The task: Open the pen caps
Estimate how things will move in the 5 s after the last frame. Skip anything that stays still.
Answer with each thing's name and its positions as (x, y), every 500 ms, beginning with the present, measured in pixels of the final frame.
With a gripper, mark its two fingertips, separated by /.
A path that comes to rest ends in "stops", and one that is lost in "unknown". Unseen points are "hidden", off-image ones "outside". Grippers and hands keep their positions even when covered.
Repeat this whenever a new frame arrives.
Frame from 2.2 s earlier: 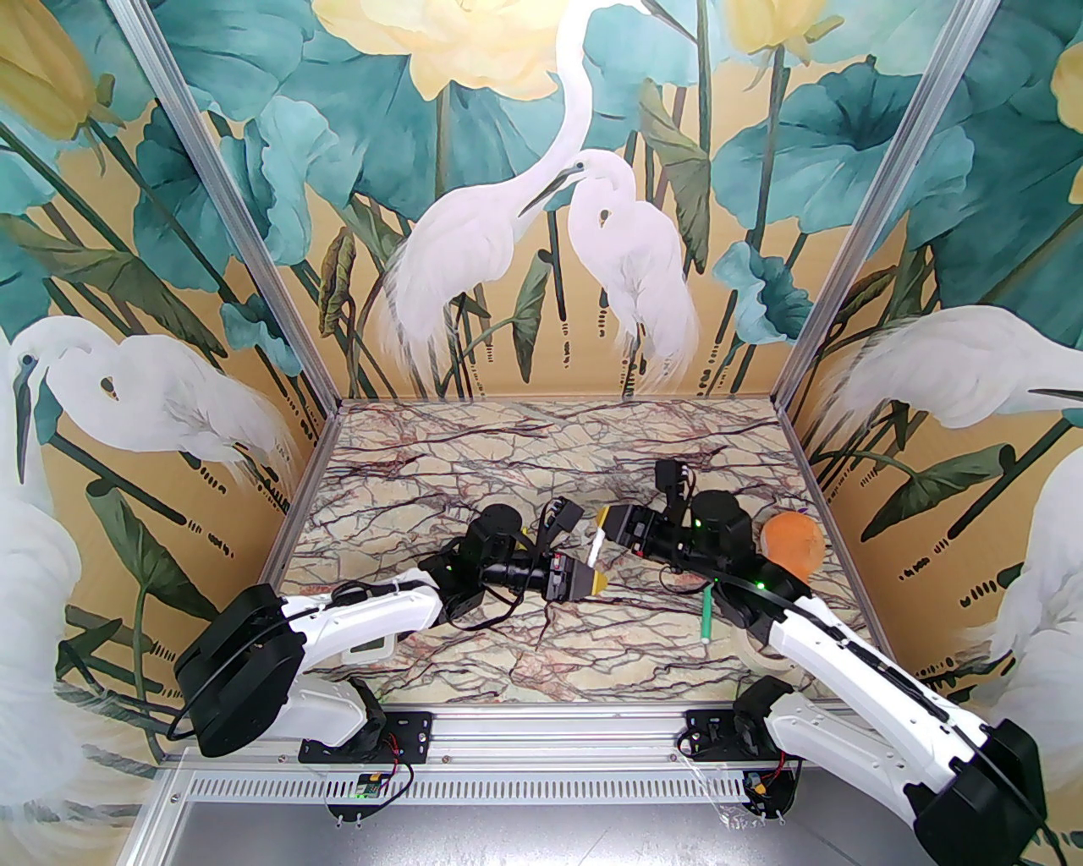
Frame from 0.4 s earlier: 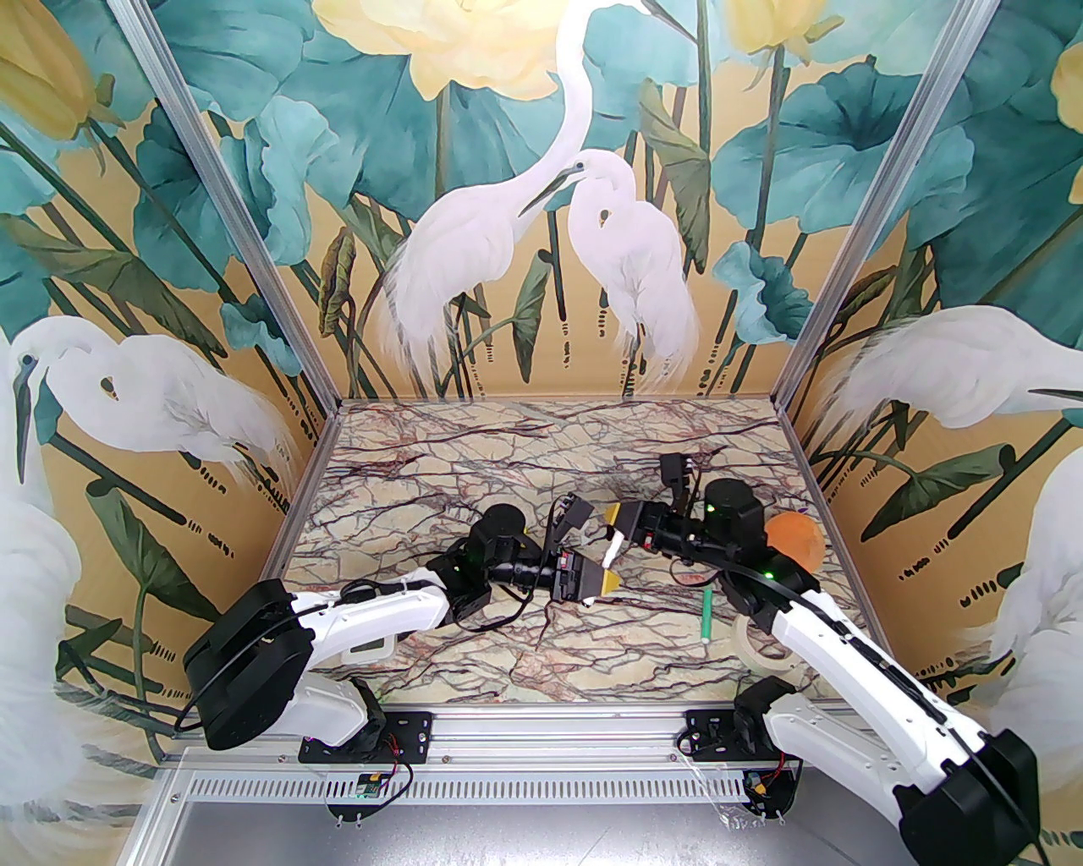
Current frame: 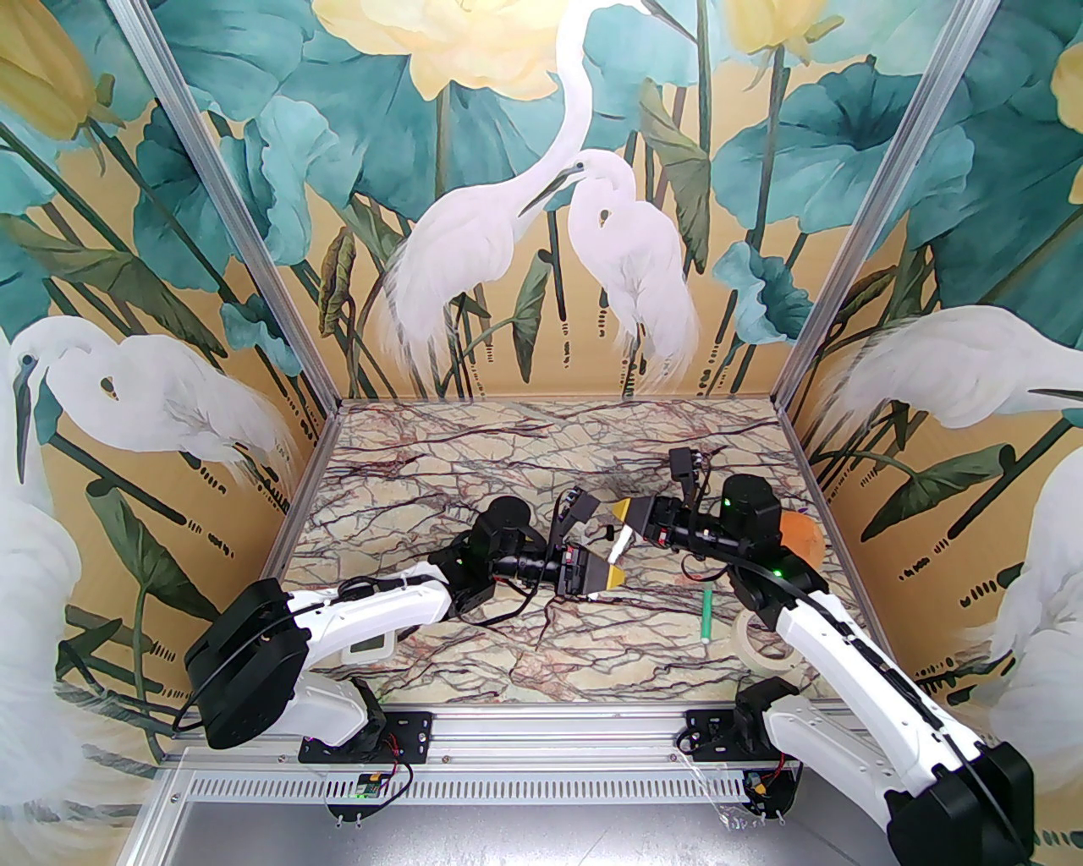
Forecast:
white pen: (611, 563) (617, 564) (613, 594) (593, 578) (574, 563) (570, 561) (571, 562) hidden hidden hidden hidden
white pen cap: (630, 526) (636, 523) hidden hidden hidden hidden (679, 540) hidden hidden hidden hidden
left gripper: (624, 578)/(621, 572) (629, 582)/(625, 576) (618, 617)/(614, 611) (600, 604)/(597, 597) (582, 590)/(579, 583) (579, 588)/(575, 581) (579, 589)/(576, 582) (572, 586)/(567, 580) (558, 579)/(551, 575) (549, 576)/(542, 574) (545, 573)/(538, 572)
right gripper: (613, 511)/(616, 506) (626, 508)/(629, 502) (674, 484)/(679, 479) (675, 504)/(681, 502) (677, 525)/(683, 525) (674, 529)/(685, 529) (671, 525)/(686, 525) (648, 528)/(666, 521) (613, 545)/(635, 531) (609, 555)/(633, 538) (616, 559)/(642, 543)

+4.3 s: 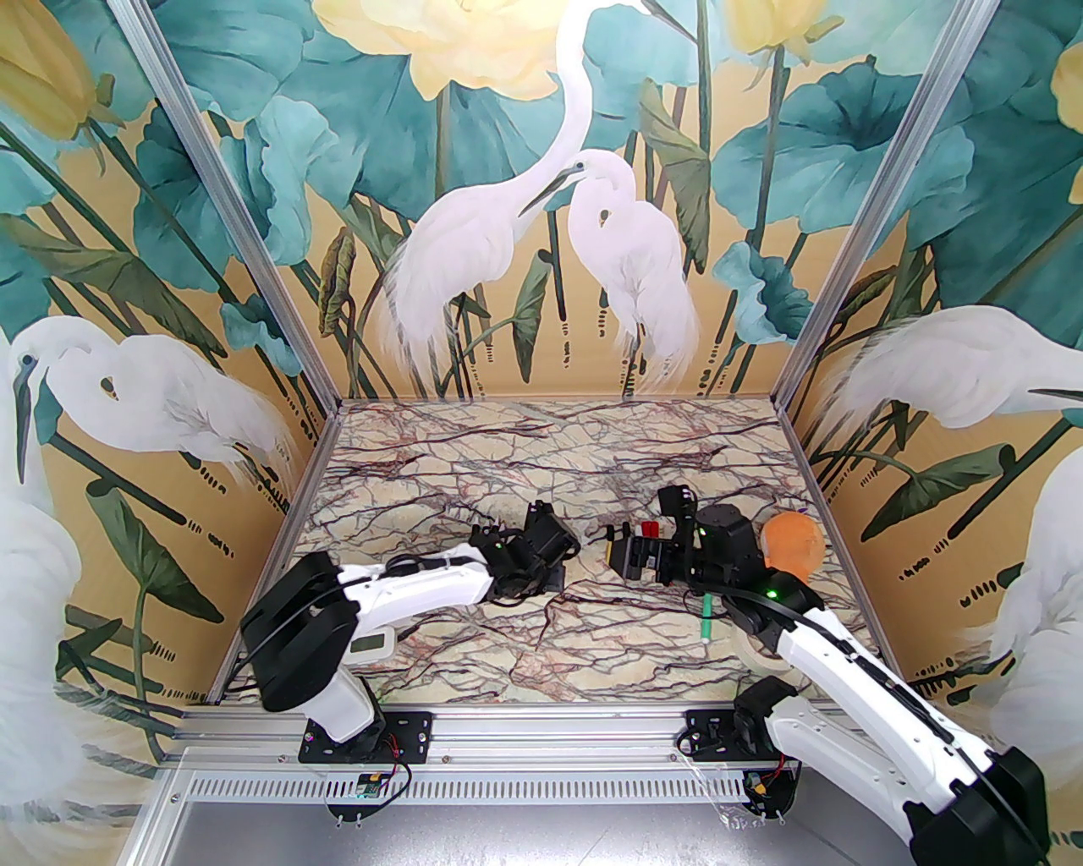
green pen: (706, 612) (706, 612) (706, 612) (706, 612) (706, 612) (706, 612) (706, 612) (698, 608) (660, 588) (622, 567) (589, 556)
translucent pen cap: hidden hidden hidden hidden hidden hidden hidden hidden hidden (618, 534) (592, 527)
left gripper: (550, 577)/(543, 575) (547, 574)/(539, 573) (543, 572)/(535, 571) (546, 567)/(528, 567) (565, 575)/(531, 556) (588, 592)/(541, 551) (596, 599)/(552, 563) (599, 594)/(557, 561) (602, 584)/(564, 559) (604, 575)/(572, 557) (596, 565)/(571, 550)
right gripper: (606, 553)/(630, 536) (613, 557)/(639, 541) (620, 561)/(648, 547) (629, 562)/(658, 549) (658, 562)/(689, 552) (689, 570)/(720, 566) (698, 585)/(721, 585) (692, 584)/(707, 584) (655, 562)/(665, 560) (618, 541)/(623, 536) (587, 529)/(591, 523)

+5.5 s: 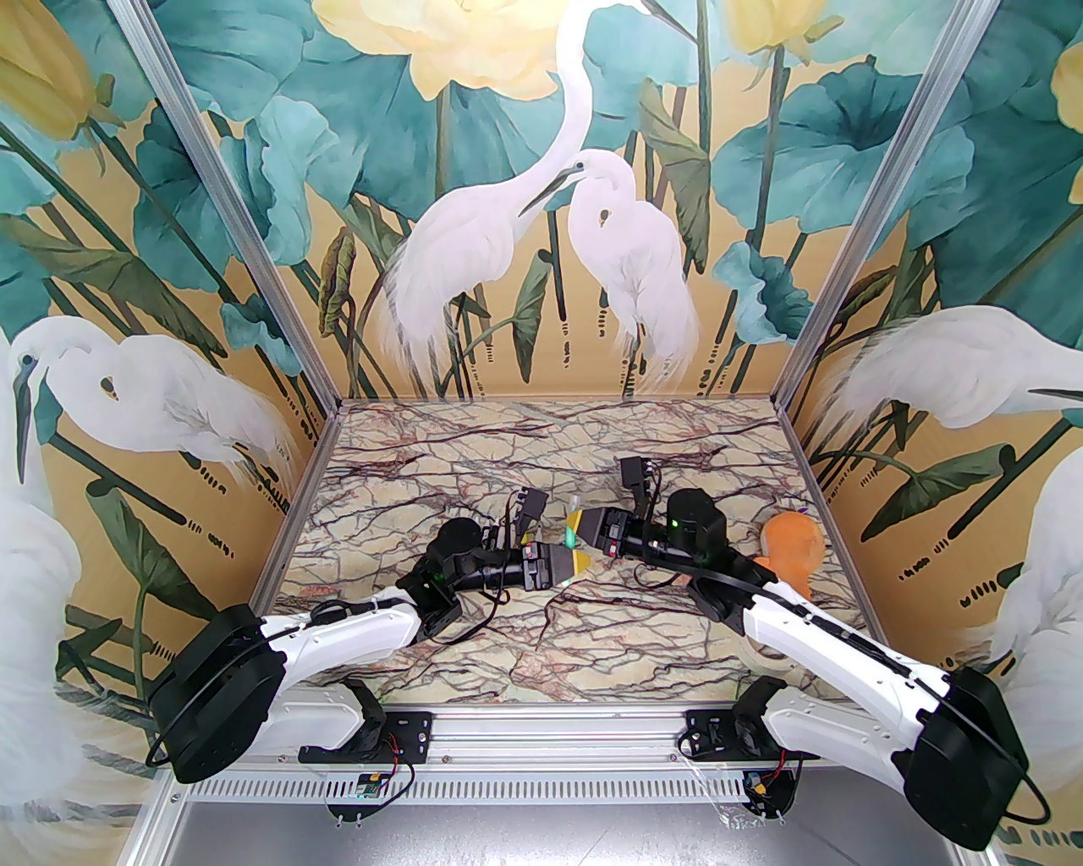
green pen: (569, 551) (572, 561) (577, 570) (577, 573) (577, 575) (581, 574) (584, 577) (569, 570) stops
translucent pen cap: (572, 523) (579, 528) (587, 534) (587, 540) (587, 541) (591, 541) hidden hidden hidden hidden hidden
left gripper: (587, 563)/(580, 556) (588, 579)/(584, 573) (591, 594)/(587, 587) (591, 595)/(587, 589) (591, 595)/(587, 589) (594, 595)/(591, 588) (596, 606)/(593, 599) (584, 599)/(580, 594) stops
right gripper: (567, 524)/(572, 518) (572, 522)/(577, 515) (572, 519)/(577, 512) (569, 526)/(574, 519) (569, 528)/(574, 521) (573, 523)/(578, 517) (595, 494)/(600, 489) (614, 514)/(619, 509) (674, 533)/(680, 531) (684, 526)/(690, 526) (682, 528)/(693, 528)

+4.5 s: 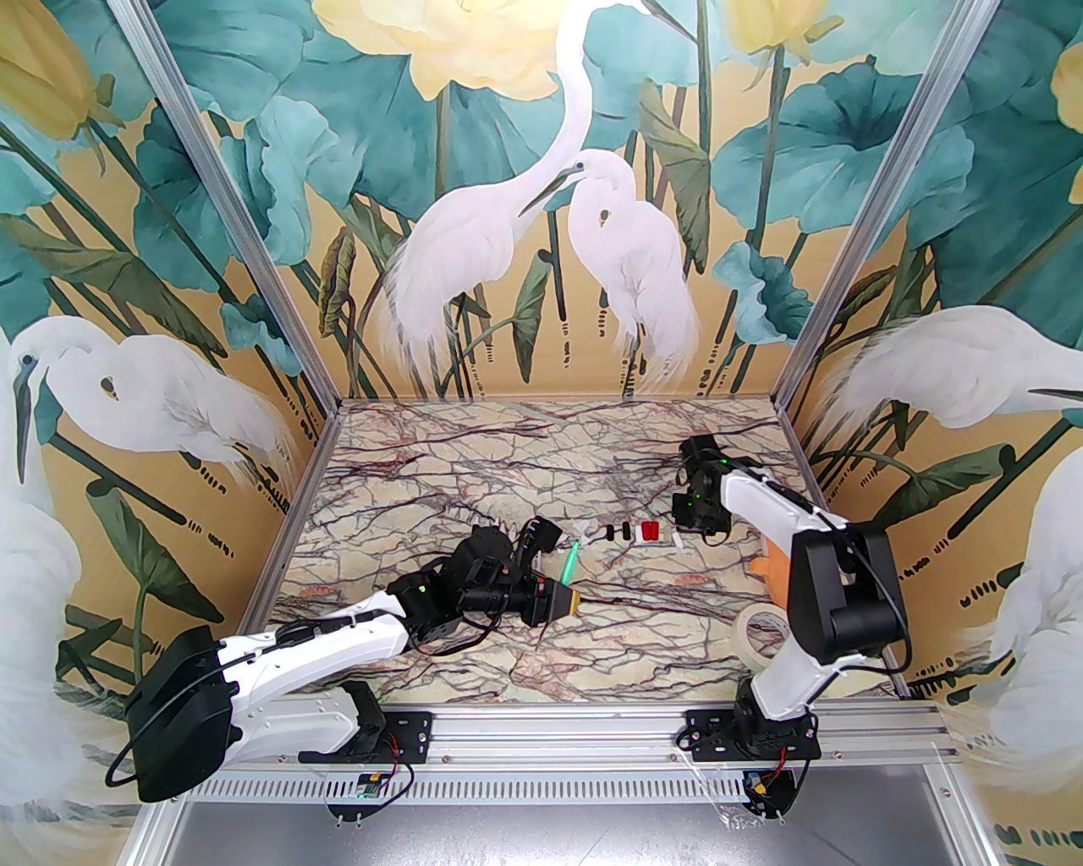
left gripper: (580, 602)/(577, 595) (579, 600)/(576, 593) (578, 598)/(574, 591) (574, 590)/(569, 584) (568, 577)/(563, 574) (563, 572)/(556, 570) (557, 577)/(548, 575) (558, 578)/(545, 577) (573, 557)/(540, 549) (546, 544)/(498, 537) (492, 538)/(430, 534)
right gripper: (684, 526)/(690, 526) (682, 528)/(693, 528) (681, 530)/(695, 530) (664, 540)/(681, 536) (636, 554)/(657, 543) (620, 565)/(644, 549) (621, 568)/(646, 553) (623, 572)/(648, 555) (624, 570)/(649, 555) (626, 563)/(652, 548) (630, 551)/(657, 538)

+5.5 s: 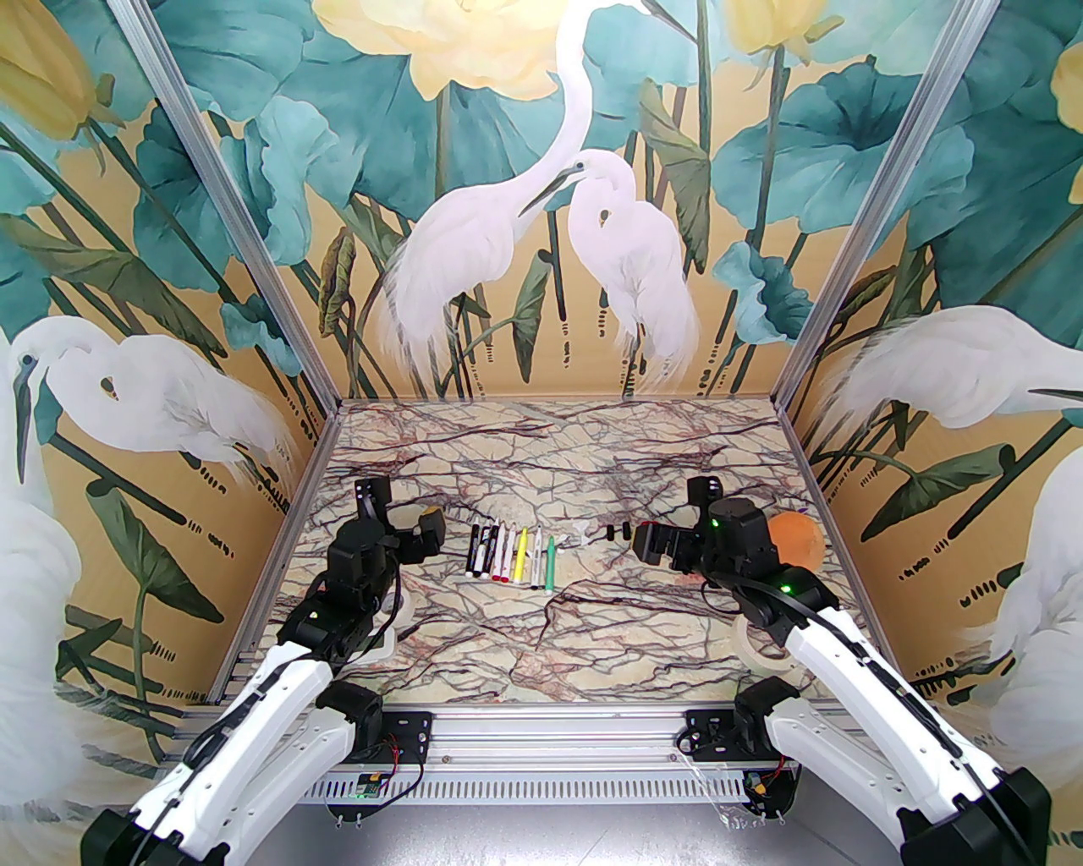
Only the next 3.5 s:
left gripper: (437, 512)/(374, 516) (437, 514)/(371, 518) (439, 511)/(369, 513) (430, 499)/(361, 503) (423, 487)/(355, 492) stops
right gripper: (635, 538)/(665, 526) (633, 550)/(663, 536) (644, 547)/(680, 536) (663, 534)/(709, 528) (691, 508)/(746, 509) (696, 496)/(753, 497) stops

